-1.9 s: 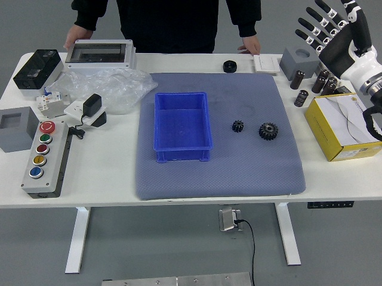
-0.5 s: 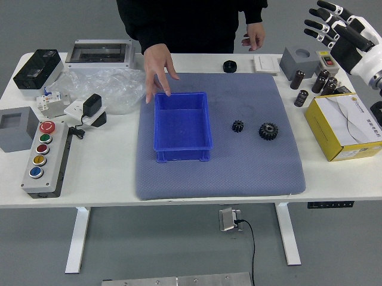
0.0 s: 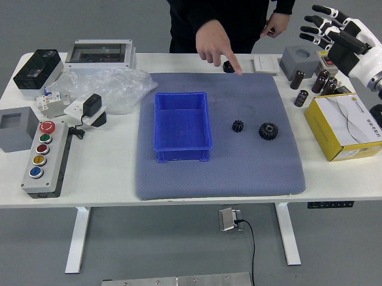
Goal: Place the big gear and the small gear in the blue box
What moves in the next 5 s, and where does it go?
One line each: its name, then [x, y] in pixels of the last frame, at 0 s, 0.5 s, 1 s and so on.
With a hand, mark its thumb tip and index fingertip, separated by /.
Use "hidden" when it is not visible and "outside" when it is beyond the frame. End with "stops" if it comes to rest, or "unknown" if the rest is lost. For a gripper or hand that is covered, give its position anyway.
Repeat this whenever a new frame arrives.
white and black robot hand: [328, 32]/[313, 8] [334, 27]/[320, 1] [297, 41]/[309, 13] [288, 62]/[290, 29] [284, 82]/[276, 46] [284, 102]/[269, 70] [282, 119]/[268, 94] [280, 125]/[268, 102] [277, 129]/[267, 107] [274, 134]/[264, 112] [272, 137]/[263, 115]
human hand on the left: [227, 57]/[241, 74] [226, 39]/[224, 46] [167, 17]/[158, 23] [158, 22]/[150, 29] [156, 22]/[148, 30] [155, 23]/[148, 31] [153, 26]/[146, 33] [153, 26]/[145, 34] [155, 26]/[147, 34] stops
human hand on the right: [261, 36]/[269, 36] [272, 50]/[275, 52] [256, 51]/[261, 54] [263, 53]/[259, 53] [267, 54]/[257, 52] [267, 55]/[258, 52] [268, 55]/[258, 51] stops

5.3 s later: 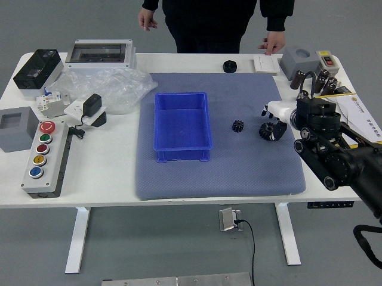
big black gear: [269, 131] [269, 131] [268, 131] [265, 129] [247, 127] [230, 125] [213, 123] [196, 121] [195, 132] [202, 147] [202, 147]
blue plastic box: [183, 126] [183, 126] [183, 126] [183, 126] [185, 126] [186, 126] [188, 126] [189, 126] [191, 127] stops
white and black robot hand: [272, 138]/[263, 116] [271, 140]/[263, 118] [271, 140]/[264, 121] [266, 139]/[260, 120] [250, 137]/[242, 118] [234, 136]/[225, 116] [218, 135]/[207, 113] [202, 133]/[189, 111] [191, 133]/[178, 103] [191, 128]/[180, 91] [215, 114]/[208, 82]
human hand on the left: [156, 23]/[147, 31] [153, 23]/[145, 29] [151, 22]/[143, 27] [147, 22]/[138, 25] [148, 22]/[139, 25] [150, 23]/[140, 26] [151, 23]/[142, 26] [153, 24]/[143, 27] [153, 27]/[150, 30] [159, 33]/[164, 36] [182, 38]/[182, 42]
human hand on the right: [268, 55]/[258, 48] [268, 55]/[258, 48] [268, 55]/[259, 48] [268, 55]/[259, 48] [267, 55]/[258, 49] [267, 55]/[257, 50] [266, 55]/[256, 50] [266, 55]/[255, 51] [266, 52]/[259, 51] [269, 49]/[268, 51] [275, 52]/[278, 52]

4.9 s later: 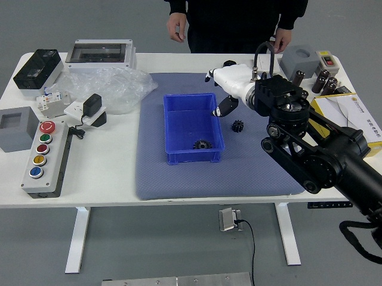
small black gear: [238, 126] [238, 126] [238, 126] [238, 126] [238, 126] [238, 126] [238, 126] [239, 125] [244, 113] [252, 94] [223, 84]
white and black robot hand: [214, 113]/[207, 80] [219, 117]/[212, 87] [224, 121]/[217, 94] [229, 125]/[222, 101] [233, 129]/[228, 108] [238, 133]/[233, 115] [240, 135]/[235, 119] [241, 135]/[236, 119] [246, 124]/[242, 106] [254, 106]/[250, 87] [227, 98]/[221, 76]
human hand on the left: [181, 38]/[182, 42] [182, 40]/[184, 45] [182, 42]/[186, 47] [183, 44]/[188, 50] [183, 46]/[190, 53] [184, 48]/[193, 56] [173, 40]/[184, 46] [172, 31]/[181, 32] [177, 31]/[184, 31] [181, 35]/[186, 34] [166, 39]/[171, 37]
human hand on the right: [275, 52]/[278, 52] [275, 52]/[278, 53] [275, 52]/[278, 53] [274, 52]/[278, 53] [274, 52]/[278, 53] [274, 52]/[278, 54] [284, 51]/[288, 53] [295, 49]/[300, 53] [295, 49]/[299, 54] [290, 49]/[294, 54] [269, 51]/[272, 54]

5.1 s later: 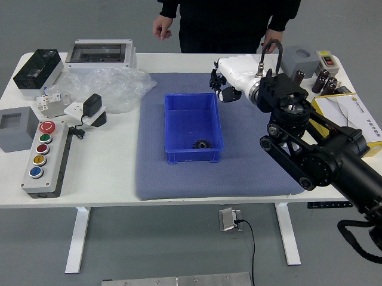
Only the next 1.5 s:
small black gear: [216, 82] [194, 102] [189, 124] [186, 133]
white and black robot hand: [220, 97]/[213, 74] [199, 115]/[191, 94] [193, 121]/[189, 94] [216, 104]/[219, 73]
human hand on the left: [162, 40]/[167, 38] [154, 39]/[159, 36] [158, 36]/[162, 34] [183, 32]/[180, 38]
human hand on the right: [264, 51]/[267, 54] [250, 46]/[253, 48] [261, 47]/[261, 49] [275, 50]/[276, 52]

